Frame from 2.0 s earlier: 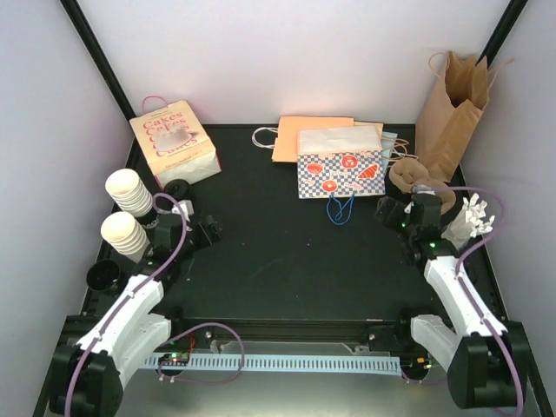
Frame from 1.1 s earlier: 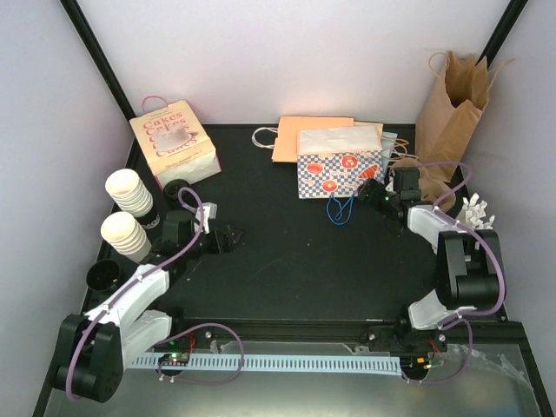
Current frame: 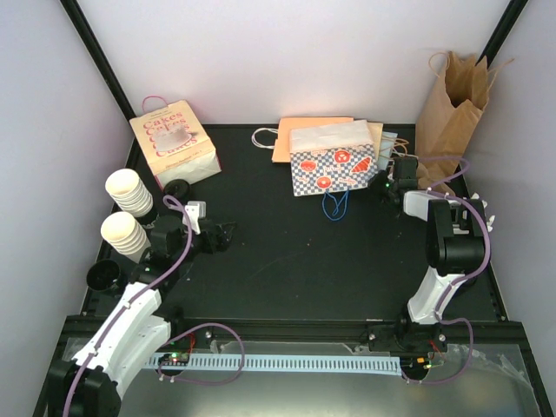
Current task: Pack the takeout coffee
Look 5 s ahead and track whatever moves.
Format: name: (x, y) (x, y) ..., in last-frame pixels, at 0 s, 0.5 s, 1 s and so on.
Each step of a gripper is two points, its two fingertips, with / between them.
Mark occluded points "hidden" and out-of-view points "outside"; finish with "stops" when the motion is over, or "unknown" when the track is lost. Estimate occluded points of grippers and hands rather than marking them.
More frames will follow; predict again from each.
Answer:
blue checkered paper bag: (333, 158) (328, 154) (302, 170) (299, 176) (297, 181) (297, 184) (298, 202) (298, 222) (299, 226) (299, 227) (303, 226)
robot's left gripper: (212, 223)/(236, 225) (222, 224)/(243, 227) (268, 221)/(289, 241) (299, 226)/(305, 239) (305, 230)/(308, 243) (318, 236)/(318, 236) (312, 225)/(312, 225) (306, 220)/(306, 220) (306, 220)/(306, 220) (307, 219)/(307, 219) (310, 207)/(310, 207)
robot's right gripper: (370, 181)/(374, 185) (364, 170)/(364, 170) (338, 176)/(339, 176) (339, 186)/(339, 186) (339, 189)/(339, 189) (339, 191)/(340, 192) (341, 203)/(353, 206) (343, 217)/(357, 219) (341, 229)/(353, 232) (340, 228)/(352, 231) (330, 228)/(341, 229)

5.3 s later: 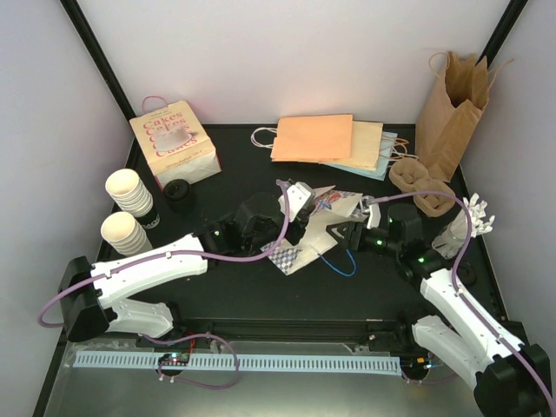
blue checkered paper bag: (307, 226) (306, 238) (299, 247) (292, 242) (302, 235) (301, 237) (293, 243) (283, 248) (283, 251) (290, 250) (294, 249)
robot's left gripper: (313, 206)/(313, 206) (309, 199)/(309, 199) (299, 191)/(299, 191) (302, 194)/(302, 194) (312, 197)/(312, 197) (312, 190)/(312, 190) (299, 204)/(299, 204) (301, 214)/(301, 214) (303, 219)/(303, 219) stops
robot's right gripper: (327, 228)/(337, 229) (331, 227)/(343, 229) (334, 230)/(347, 233) (330, 230)/(342, 231) (326, 236)/(337, 234) (307, 261)/(317, 257) (297, 266)/(310, 262) (298, 259)/(311, 257) (304, 247)/(318, 247) (312, 237)/(325, 238) (305, 240)/(305, 240)

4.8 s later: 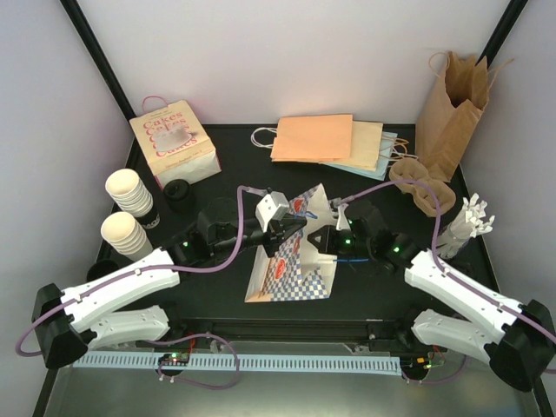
blue checkered paper bag: (295, 249) (294, 248) (305, 246) (319, 251) (325, 251) (330, 244) (337, 237) (337, 234) (338, 232) (342, 231) (344, 232)
robot's left gripper: (305, 220)/(305, 220) (312, 218)/(312, 218) (322, 218)/(322, 218) (328, 230)/(328, 230) (316, 223)/(316, 223) (309, 220)/(309, 220) (305, 216)/(305, 216) (300, 215)/(300, 215) stops
robot's right gripper: (309, 238)/(309, 238) (301, 247)/(301, 247) (295, 257)/(295, 257) (293, 257)/(293, 257) (301, 257)/(301, 257) (312, 251)/(312, 251) (329, 243)/(329, 243) (336, 240)/(336, 240) (344, 234)/(344, 234) (355, 231)/(355, 231) (360, 231)/(360, 231)

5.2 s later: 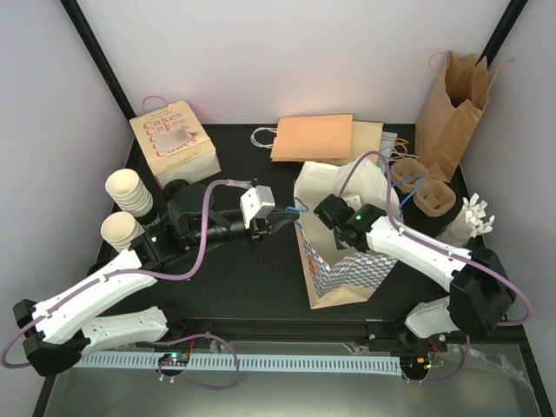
blue checkered paper bag: (346, 233) (337, 242) (335, 246) (334, 247) (334, 248) (334, 248) (334, 248) (334, 248) (334, 248) (332, 247) (329, 244)
robot's left gripper: (298, 214)/(298, 214) (300, 215)/(300, 215) (303, 222)/(303, 222) (303, 221)/(304, 224) (288, 211)/(296, 226) (247, 194)/(271, 209) (257, 208)/(276, 213) (275, 222)/(297, 226) (287, 216)/(306, 221) (279, 220)/(279, 220) (273, 221)/(273, 221)
robot's right gripper: (357, 231)/(358, 231) (345, 231)/(347, 231) (335, 234)/(337, 233) (326, 236)/(328, 236) (322, 239)/(325, 237) (321, 236)/(324, 235) (321, 236)/(324, 235) (320, 236)/(323, 234) (319, 237)/(323, 235) (322, 241)/(326, 239) (328, 246)/(332, 245)

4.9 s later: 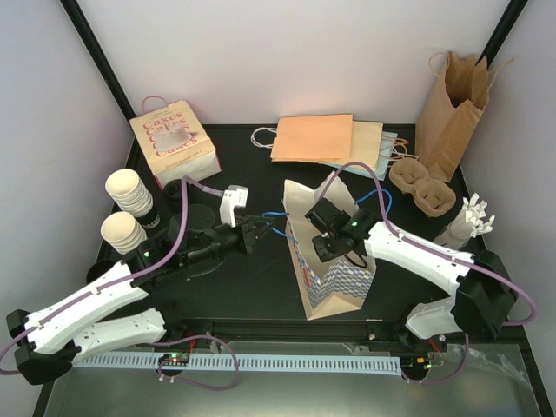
blue checkered paper bag: (329, 246) (327, 235) (322, 224) (305, 213) (288, 202) (278, 200) (267, 197) stops
robot's left gripper: (274, 221)/(274, 221) (257, 215)/(257, 215) (250, 212)/(250, 212) (241, 183)/(241, 183) (230, 163)/(230, 163) (230, 156)/(230, 156) (221, 146)/(221, 146) (199, 148)/(222, 148) (180, 189)/(209, 192) (179, 229)/(208, 220) (169, 214)/(202, 216)
robot's right gripper: (325, 247)/(329, 246) (344, 233)/(347, 232) (352, 215)/(355, 214) (331, 201)/(334, 200) (287, 171)/(296, 168) (286, 139)/(297, 135) (337, 160)/(349, 156) (357, 194)/(370, 192) (338, 198)/(371, 195) (357, 189)/(393, 189) (378, 175)/(411, 181)

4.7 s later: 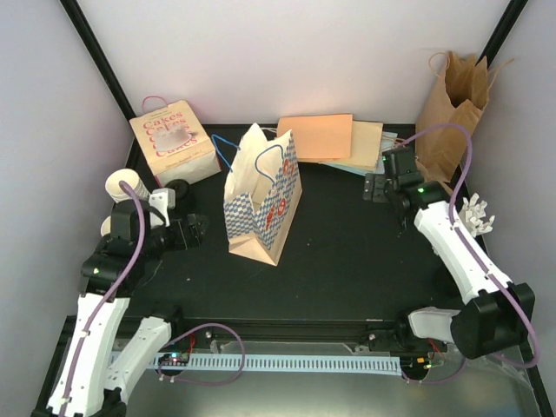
brown pulp cup carrier: (421, 186) (421, 186) (421, 186) (420, 186) (414, 189) (408, 191) stops
robot's left gripper: (176, 223)/(207, 219) (168, 214)/(201, 217) (169, 222)/(201, 223) stops
robot's right gripper: (371, 184)/(407, 187) (385, 176)/(418, 183) (405, 177)/(435, 190) (404, 181)/(432, 194) (381, 181)/(406, 195) (372, 177)/(396, 189) (378, 190)/(399, 193) (387, 192)/(405, 195) (390, 195)/(406, 197) (393, 195)/(404, 197) (391, 199)/(400, 201)

